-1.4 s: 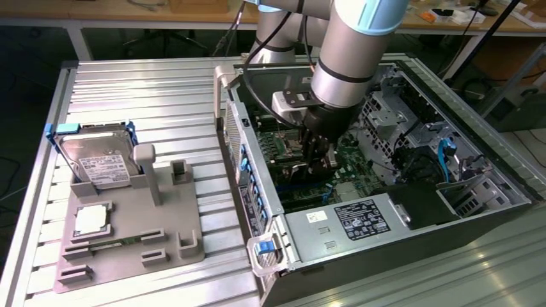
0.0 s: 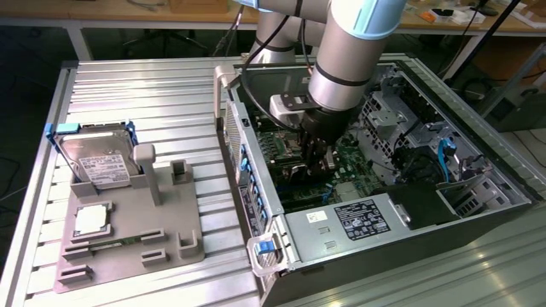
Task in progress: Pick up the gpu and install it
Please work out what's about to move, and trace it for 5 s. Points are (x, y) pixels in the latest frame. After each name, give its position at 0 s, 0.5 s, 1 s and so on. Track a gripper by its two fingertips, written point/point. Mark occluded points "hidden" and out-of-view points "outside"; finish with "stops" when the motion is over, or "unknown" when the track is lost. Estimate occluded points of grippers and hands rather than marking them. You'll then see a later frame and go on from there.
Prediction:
gripper: (301, 169)/(304, 176) (300, 169)/(303, 176) (300, 169)/(303, 177) (299, 170)/(302, 177) (299, 171)/(302, 178) (299, 171)/(302, 178) (299, 171)/(302, 178) (299, 171)/(302, 178) (298, 167)/(303, 181) (298, 162)/(306, 180) (301, 153)/(309, 171)

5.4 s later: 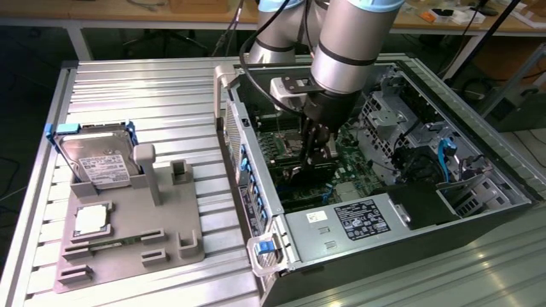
gripper: (303, 157)/(307, 168) (305, 162)/(305, 163) (305, 162)/(305, 163) (305, 162)/(305, 163) (300, 163)/(300, 163) (299, 164)/(299, 165) (297, 168)/(298, 168) (298, 166)/(298, 166) (298, 162)/(298, 163) (293, 162)/(293, 162) (287, 161)/(287, 161)

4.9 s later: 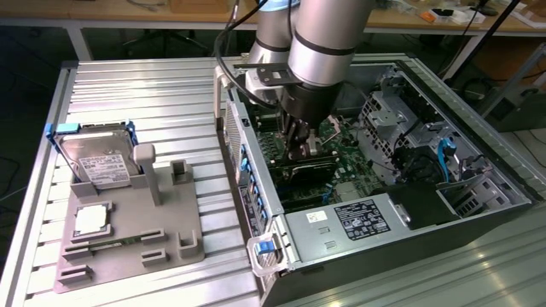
gripper: (288, 161)/(288, 161) (282, 159)/(282, 160) (274, 159)/(274, 159) (267, 159)/(267, 159) (263, 158)/(263, 158) (262, 158)/(262, 158) (260, 157)/(261, 158) (259, 157)/(259, 157) (260, 161)/(260, 161) (261, 167)/(261, 168) (264, 167)/(264, 167)

